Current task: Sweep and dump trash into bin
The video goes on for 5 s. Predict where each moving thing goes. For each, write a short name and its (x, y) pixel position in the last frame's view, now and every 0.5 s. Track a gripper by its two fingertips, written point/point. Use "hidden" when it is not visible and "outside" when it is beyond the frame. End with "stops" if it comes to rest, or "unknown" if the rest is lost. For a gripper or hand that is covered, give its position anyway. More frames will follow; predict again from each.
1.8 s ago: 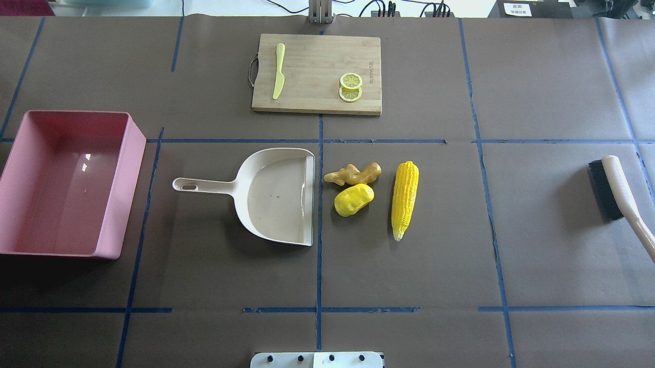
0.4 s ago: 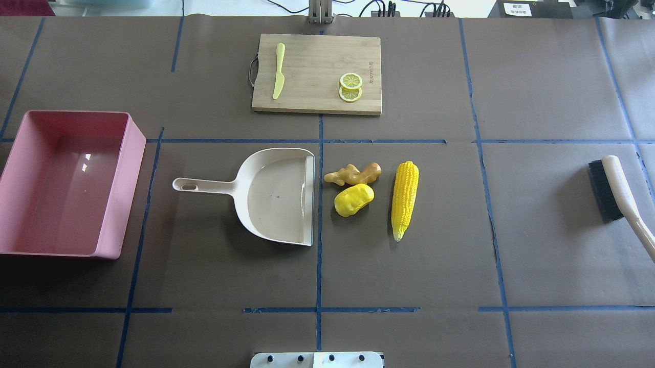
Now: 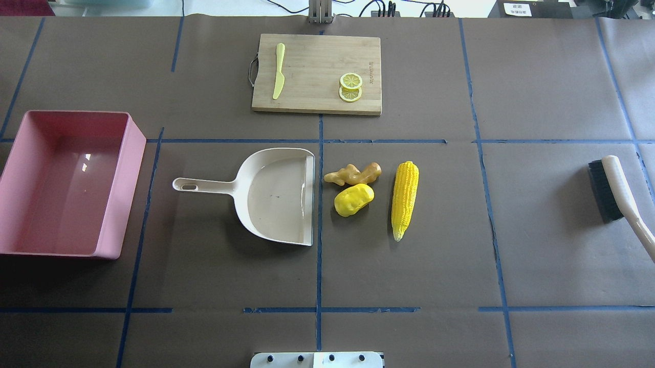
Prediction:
robot's left gripper: outside outside outside outside outside outside outside outside (8, 74)/(28, 107) (110, 95)/(121, 130) (179, 131)/(181, 168)
robot's right gripper: outside (638, 218)/outside (632, 235)/outside (623, 231)/(651, 226) (624, 233)/(635, 230) (626, 233)/(635, 230) stops

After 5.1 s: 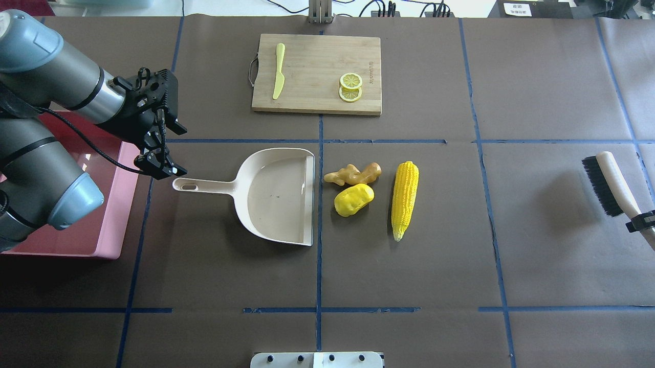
beige hand brush with black bristles: (616, 193) (617, 194) (617, 196) (618, 196) (619, 197) (620, 198) (620, 199) (621, 199) (621, 199) (614, 197) (557, 201)
robot's left gripper: (183, 135)/(184, 172) (197, 150)/(192, 188) (203, 157)/(200, 195) (206, 168)/(202, 204) (209, 180)/(206, 215) (209, 183)/(208, 210) (210, 189)/(209, 202) (211, 186)/(210, 199) (211, 180)/(209, 193) stops
robot's right gripper: (627, 228)/(636, 226) (628, 229)/(637, 227) (629, 231)/(638, 228) (630, 231)/(639, 229) (631, 233)/(641, 230) (632, 234)/(642, 231) (633, 234)/(642, 232) (634, 235)/(643, 232) (633, 235)/(643, 232) (624, 231)/(634, 229) (563, 232)/(573, 232)

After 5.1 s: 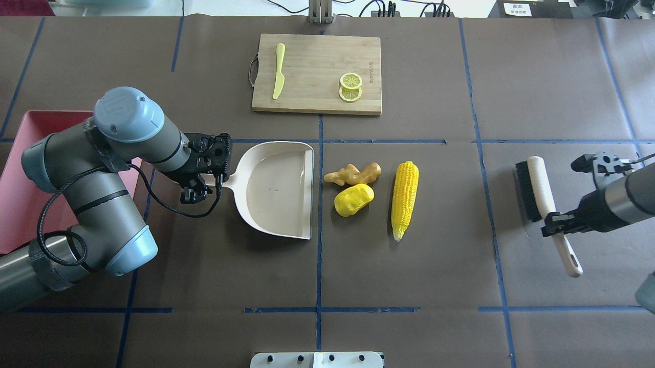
beige hand brush with black bristles: (541, 202) (493, 206) (444, 210) (402, 213) (382, 214) (361, 215) (348, 211) (335, 209) (326, 207) (320, 205) (307, 205)
yellow corn cob: (404, 199) (398, 199) (391, 199) (382, 198) (364, 197) (347, 196) (335, 193) (322, 191) (314, 190) (308, 189) (293, 187)
tan ginger root: (353, 175) (352, 174) (351, 174) (347, 173) (336, 170) (325, 167) (318, 161) (312, 154) (306, 150) (300, 149) (289, 151)
yellow potato: (354, 199) (354, 199) (354, 199) (351, 199) (337, 199) (323, 199) (310, 198) (298, 198) (289, 197) (283, 196) (268, 194)
robot's right gripper: (541, 233)/(551, 233) (468, 241)/(478, 243) (419, 238)/(429, 240) (392, 244)/(403, 246) (373, 250)/(383, 252) (351, 243)/(362, 245) (336, 239)/(347, 241) (322, 235)/(333, 238) (318, 235)/(329, 237) (309, 232)/(320, 235) (294, 233)/(305, 235)

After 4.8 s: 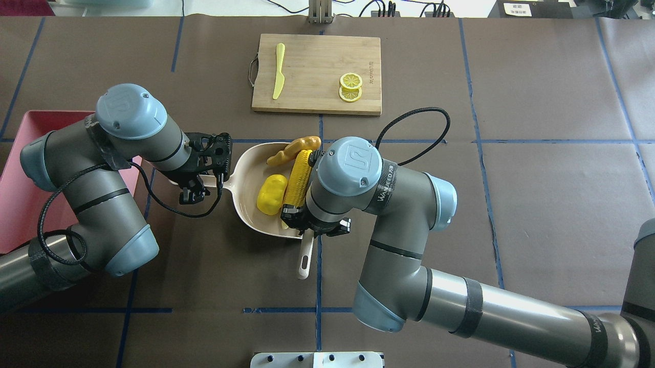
beige dustpan: (264, 189) (264, 189) (264, 189) (264, 189) (264, 189) (264, 188) (267, 183) (268, 173) (249, 152) (194, 130) (124, 108)
beige hand brush with black bristles: (311, 205) (297, 205) (292, 206) (303, 206) (328, 206) (354, 206) (368, 208) (372, 209) stops
yellow corn cob: (297, 187) (285, 187) (280, 187) (279, 187) (279, 188) (279, 189) (282, 184) (283, 173) (263, 152) (207, 130) (139, 108)
tan ginger root: (294, 150) (280, 151) (275, 153) (273, 153) (273, 153) (273, 152) (274, 147) (274, 137) (256, 112) (200, 86) (131, 62)
yellow potato: (272, 194) (260, 193) (256, 193) (255, 192) (254, 192) (254, 192) (256, 188) (257, 179) (234, 158) (177, 136) (108, 114)
robot's left gripper: (207, 181)/(206, 194) (207, 181)/(206, 194) (208, 181)/(206, 194) (207, 182)/(206, 195) (207, 182)/(206, 195) (207, 181)/(206, 194) (208, 179)/(207, 192) (210, 171)/(209, 184) (185, 153)/(184, 166) (156, 136)/(153, 150) (73, 116)/(69, 130)
robot's right gripper: (300, 233)/(311, 235) (285, 234)/(296, 236) (280, 234)/(291, 237) (275, 234)/(287, 237) (290, 234)/(303, 236) (342, 231)/(354, 231) (365, 237)/(377, 237) (369, 239)/(380, 238) stops

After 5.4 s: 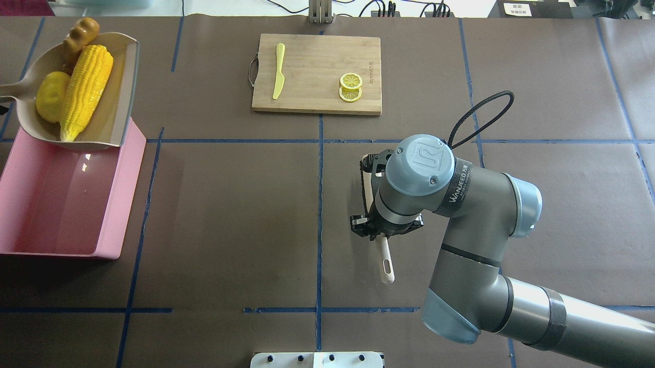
beige dustpan: (70, 91) (40, 100) (18, 111) (17, 124) (18, 133) (16, 136) (15, 131) (14, 124) (9, 121) (5, 128) (1, 133)
yellow corn cob: (86, 91) (56, 102) (35, 114) (35, 126) (39, 135) (36, 138) (39, 137) (48, 136) (72, 168) (66, 202) (43, 209)
tan ginger root: (77, 43) (46, 55) (25, 69) (28, 82) (35, 93) (35, 97) (41, 94) (51, 91) (84, 122) (102, 147) (102, 147)
yellow potato: (53, 96) (24, 106) (4, 117) (5, 126) (8, 131) (5, 133) (5, 128) (4, 122) (1, 122) (2, 136) (20, 166)
robot's left gripper: (9, 99)/(5, 113) outside outside outside outside outside outside outside outside outside outside

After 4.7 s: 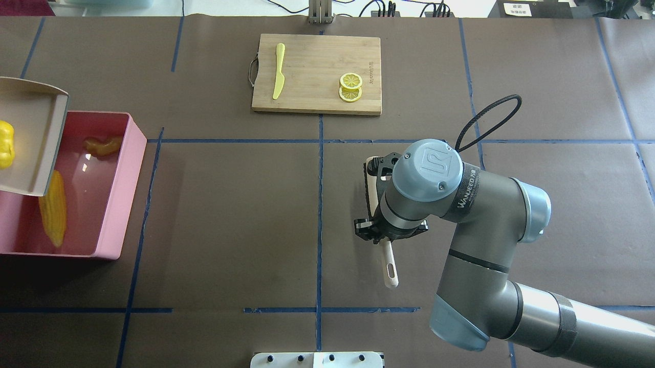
beige dustpan: (2, 130) (1, 135) (1, 140) (2, 128) (38, 125) (88, 129) (139, 133) (193, 159) (248, 198) (263, 207) (265, 208)
beige hand brush with black bristles: (376, 211) (376, 211) (376, 211) (376, 212) (379, 211) (383, 210) (388, 210) stops
yellow corn cob: (53, 206) (36, 211) stops
yellow potato: (2, 144) (33, 180) (81, 206) (93, 208) (95, 206) stops
robot's left gripper: outside outside outside outside outside outside (42, 115)/(41, 130) (140, 156)/(136, 171) (190, 183)/(188, 198) (210, 198)/(209, 211) (218, 193)/(215, 220)
robot's right gripper: (374, 241)/(386, 240) (374, 241)/(386, 241) (374, 242)/(386, 241) (374, 242)/(386, 241) (374, 242)/(386, 241) (374, 240)/(385, 240) (384, 240)/(396, 239) stops

